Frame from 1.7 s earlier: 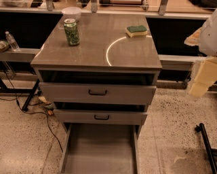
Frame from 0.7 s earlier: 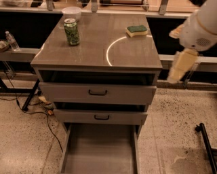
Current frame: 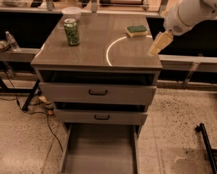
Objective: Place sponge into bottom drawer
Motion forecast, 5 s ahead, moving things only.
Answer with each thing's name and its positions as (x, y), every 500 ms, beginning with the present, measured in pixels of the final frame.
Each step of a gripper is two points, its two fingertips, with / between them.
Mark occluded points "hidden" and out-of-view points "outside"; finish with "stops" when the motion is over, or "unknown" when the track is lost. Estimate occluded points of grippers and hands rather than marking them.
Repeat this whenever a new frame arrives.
green and yellow sponge: (136, 31) (136, 31) (136, 31) (136, 31) (136, 31) (136, 31) (136, 31) (135, 30) (132, 28) (129, 29) (131, 36)
robot gripper with yellow fingers: (151, 54)/(161, 15) (147, 52)/(159, 14) (142, 48)/(154, 16) (138, 43)/(147, 20) (133, 37)/(141, 23) (127, 34)/(133, 25) (127, 32)/(133, 26) (129, 30)/(134, 25) (126, 29)/(135, 22) (125, 31)/(136, 21) (128, 39)/(137, 27)

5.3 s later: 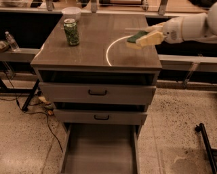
green and yellow sponge: (140, 40) (148, 53) (151, 57) (147, 71) (147, 94) (150, 100) (143, 113) (132, 128) (123, 137) (123, 135) (122, 137)
robot gripper with yellow fingers: (137, 42)/(145, 30) (145, 56)/(154, 42) (148, 60)/(157, 46) (145, 74)/(152, 60) (146, 99)/(150, 82) (150, 106)/(154, 87) (143, 121)/(146, 101) (133, 136)/(135, 115) (123, 145)/(126, 125) (123, 144)/(126, 124) (121, 145)/(125, 126)

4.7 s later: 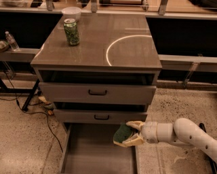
green and yellow sponge: (123, 135) (121, 138) (119, 141) (117, 144) (115, 146) (114, 149) (113, 150) (115, 150) (121, 153) stops
robot gripper with yellow fingers: (123, 143)/(126, 124) (120, 146)/(124, 128) (117, 149)/(122, 131) (115, 152)/(120, 135) (113, 154)/(118, 138) (112, 156)/(116, 141) (111, 156)/(116, 141) (111, 158)/(117, 140) (111, 162)/(121, 136) (127, 161)/(141, 134) (137, 159)/(153, 132)

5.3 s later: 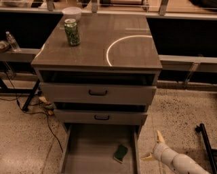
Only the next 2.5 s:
robot gripper with yellow fingers: (141, 159)/(158, 131) (146, 149)/(163, 122) (152, 130)/(172, 105) (154, 119)/(177, 94) (154, 111)/(177, 89) (156, 104)/(178, 83)

